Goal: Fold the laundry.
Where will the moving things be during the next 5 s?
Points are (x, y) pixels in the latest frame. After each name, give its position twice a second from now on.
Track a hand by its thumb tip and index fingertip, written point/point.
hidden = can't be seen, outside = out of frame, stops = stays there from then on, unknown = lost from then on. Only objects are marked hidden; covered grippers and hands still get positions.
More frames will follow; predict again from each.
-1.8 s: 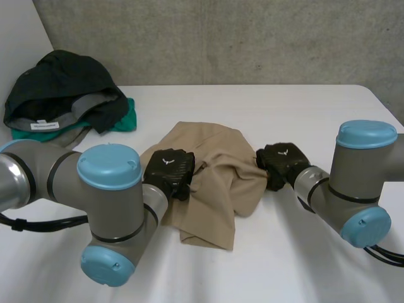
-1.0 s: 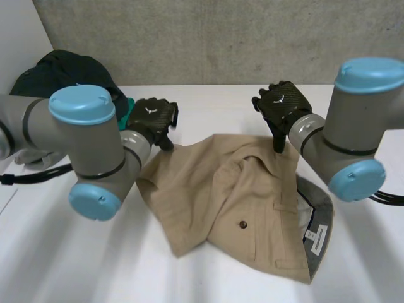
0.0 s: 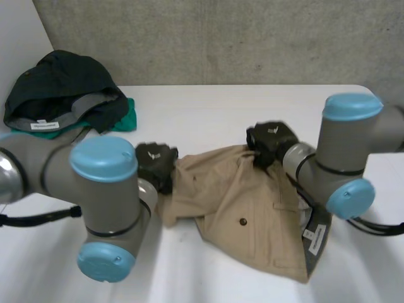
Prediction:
tan shorts: (246, 207) (221, 151) (205, 193) (203, 189) (218, 187) (228, 92) (213, 104) (201, 157) (201, 161) (203, 157) (207, 142)
left robot hand: (168, 189)/(174, 170) (131, 101)/(140, 76) (149, 142)/(157, 123) (144, 139)/(153, 115) (135, 158)/(146, 136) outside (145, 179)/(155, 136) (148, 202)/(160, 161) (150, 227)/(165, 191) (143, 204)/(157, 175) (135, 189)/(150, 165)
right robot hand: (260, 165)/(251, 149) (304, 111)/(290, 90) (288, 179)/(278, 141) (272, 220)/(278, 172) (301, 181)/(291, 152) outside (278, 183)/(266, 155) (280, 189)/(269, 161) (284, 198)/(273, 171) (287, 197)/(274, 170) (290, 192)/(276, 165)

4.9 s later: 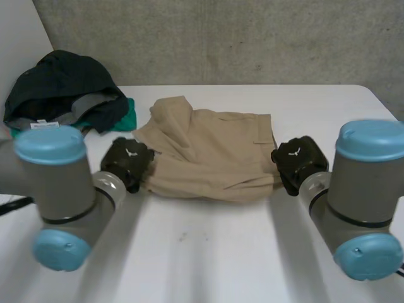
tan shorts: (205, 153) (215, 100) (224, 47) (218, 114) (212, 181) (208, 221) (208, 221) (208, 221) (208, 221) (208, 215) (208, 210)
left robot hand: (135, 189)/(150, 165) outside outside outside outside (135, 213)/(168, 169) (149, 179)/(168, 155) (148, 175)/(164, 153) (157, 177)/(175, 153) (147, 189)/(165, 156) (137, 201)/(154, 159)
right robot hand: (290, 192)/(276, 165) outside outside outside outside (303, 251)/(286, 230) (300, 250)/(282, 228) (299, 251)/(280, 229) (299, 251)/(280, 229) (298, 241)/(280, 218) (298, 230)/(280, 206)

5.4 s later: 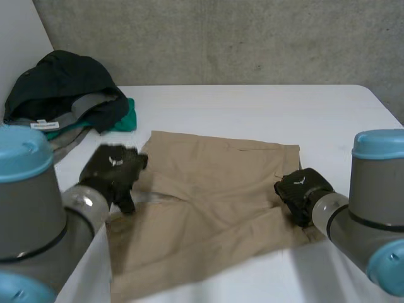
tan shorts: (208, 205) (208, 205) (211, 197) (216, 183) (220, 169) (221, 162) (224, 164) (230, 167) (221, 179) (222, 184) (221, 184)
left robot hand: (129, 211)/(145, 161) (137, 272)/(153, 235) (145, 265)/(162, 229) (154, 212)/(171, 167) (163, 159)/(180, 106) (170, 158)/(188, 101) (166, 166)/(182, 106) (155, 158)/(169, 94) (160, 122)/(171, 57) (193, 199)/(208, 155) (189, 178)/(214, 126)
right robot hand: (298, 222)/(280, 197) (302, 225)/(286, 200) (305, 216)/(289, 186) (305, 199)/(289, 162) (305, 182)/(290, 138) (300, 181)/(290, 151) (265, 183)/(253, 164) (211, 180)/(191, 163) (246, 159)/(229, 100) (247, 204)/(230, 160) (253, 191)/(243, 141)

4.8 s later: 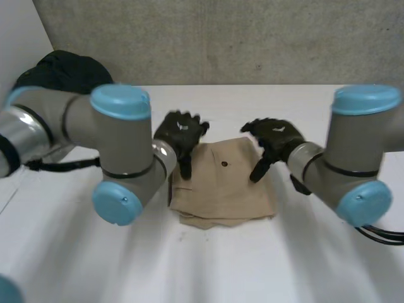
tan shorts: (222, 184) (219, 183) (238, 169) (303, 138) (365, 125) (377, 132) (379, 135) stops
dark navy shorts: (67, 93) (67, 93) (67, 93) (67, 93) (67, 93) (67, 93) (67, 93) (67, 92) (117, 102) (155, 129) (186, 159)
left robot hand: (186, 177)/(207, 126) (193, 180)/(224, 124) (196, 179)/(230, 121) (206, 166)/(241, 104) (219, 161)/(255, 98) (219, 162)/(255, 98) (97, 96)/(119, 46) (52, 107)/(59, 82) (134, 84)/(145, 59) (144, 98)/(158, 72) (130, 125)/(147, 98)
right robot hand: (254, 180)/(242, 130) (253, 207)/(245, 156) (275, 180)/(268, 145) (340, 133)/(340, 116) outside outside (297, 153)/(280, 101) (296, 192)/(271, 141) (305, 189)/(282, 135) (289, 203)/(267, 150) (266, 224)/(245, 173)

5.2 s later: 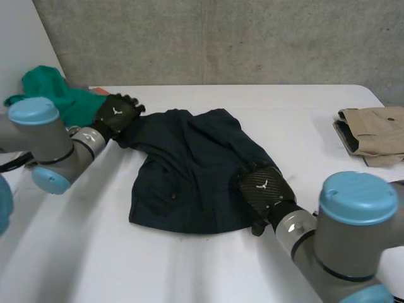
dark navy shorts: (199, 172) (204, 165) (219, 171) (235, 180) (252, 189) (253, 175) (235, 132) (205, 122) (205, 172) (205, 183) (205, 181)
left robot hand: (125, 136)/(143, 109) (128, 117)/(140, 97) (140, 151)/(153, 122) (155, 197)/(170, 157) (171, 243)/(187, 192) (167, 206)/(178, 172) (146, 120)/(159, 92) outside (133, 88)/(137, 35) (132, 158)/(145, 100) (142, 265)/(159, 220)
right robot hand: (256, 232)/(236, 182) (270, 186)/(257, 155) (283, 199)/(268, 165) (297, 228)/(276, 184) (310, 256)/(284, 203) (320, 219)/(297, 187) (341, 133)/(319, 104) outside (272, 106)/(258, 63) (290, 156)/(265, 101) (288, 218)/(266, 182)

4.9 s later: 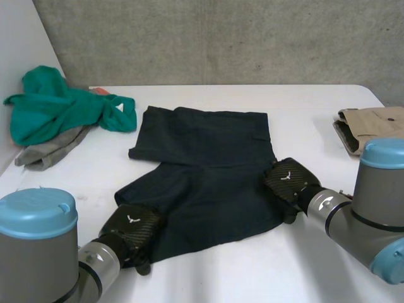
dark navy shorts: (205, 183) (205, 181) (215, 193) (224, 196) (223, 181) (226, 176) (240, 179) (229, 182) (201, 184) (189, 185) (193, 191)
left robot hand: (145, 271)/(163, 222) (133, 260)/(148, 224) (135, 242)/(153, 211) (150, 184)/(164, 151) (150, 150)/(161, 102) (150, 150)/(164, 99) (151, 156)/(163, 95) (152, 150)/(162, 85) (153, 137)/(162, 71) (162, 173)/(174, 122) (169, 210)/(177, 158)
right robot hand: (288, 220)/(265, 180) (295, 219)/(273, 192) (308, 222)/(287, 196) (310, 195)/(294, 166) (303, 155)/(290, 112) (303, 200)/(287, 159) (323, 175)/(309, 147) (301, 163)/(285, 129) (250, 160)/(232, 107) (216, 172)/(203, 126) (222, 203)/(210, 159)

